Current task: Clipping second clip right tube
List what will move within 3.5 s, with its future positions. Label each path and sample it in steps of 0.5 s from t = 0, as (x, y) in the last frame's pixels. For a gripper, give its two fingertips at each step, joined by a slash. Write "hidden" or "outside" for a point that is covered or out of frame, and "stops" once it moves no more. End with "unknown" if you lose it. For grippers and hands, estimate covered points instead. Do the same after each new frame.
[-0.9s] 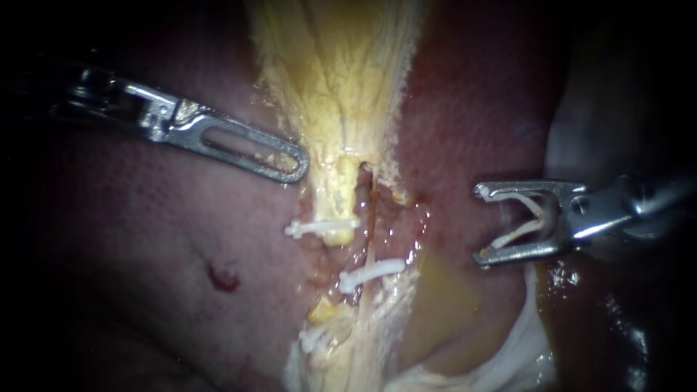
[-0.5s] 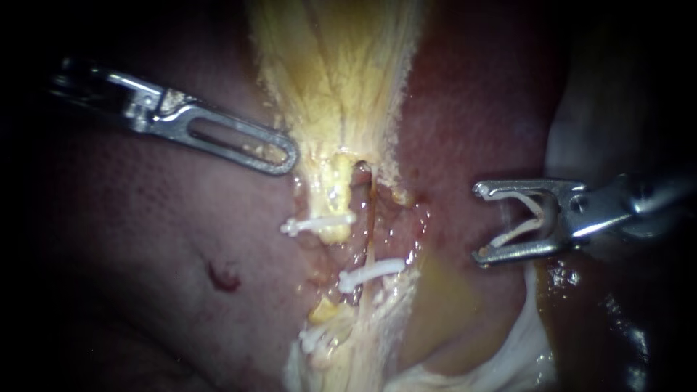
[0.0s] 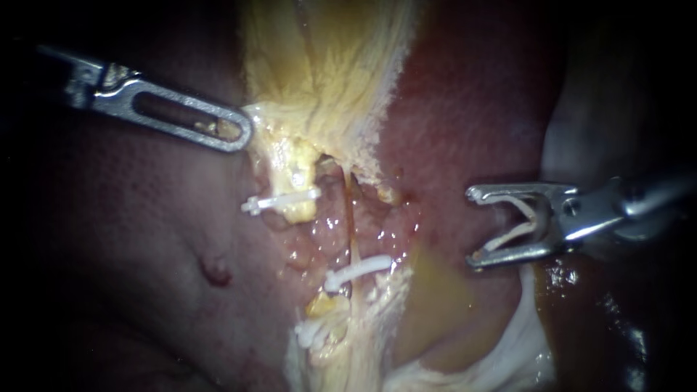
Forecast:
white V-shaped surgical clip: (505, 225) (446, 248) (397, 254) (381, 258) (367, 269) (364, 289) (364, 297) (362, 292)
curved white closed clip: (358, 270) (358, 270) (358, 270) (358, 271) (356, 274) (354, 286) (355, 296) (358, 291)
right gripper: (467, 194)/(468, 262) (409, 221)/(408, 286) (366, 232)/(365, 291) (352, 237)/(350, 293) (331, 247)/(335, 302) (321, 268)/(333, 327) (318, 283)/(335, 340) (320, 295)/(325, 310)

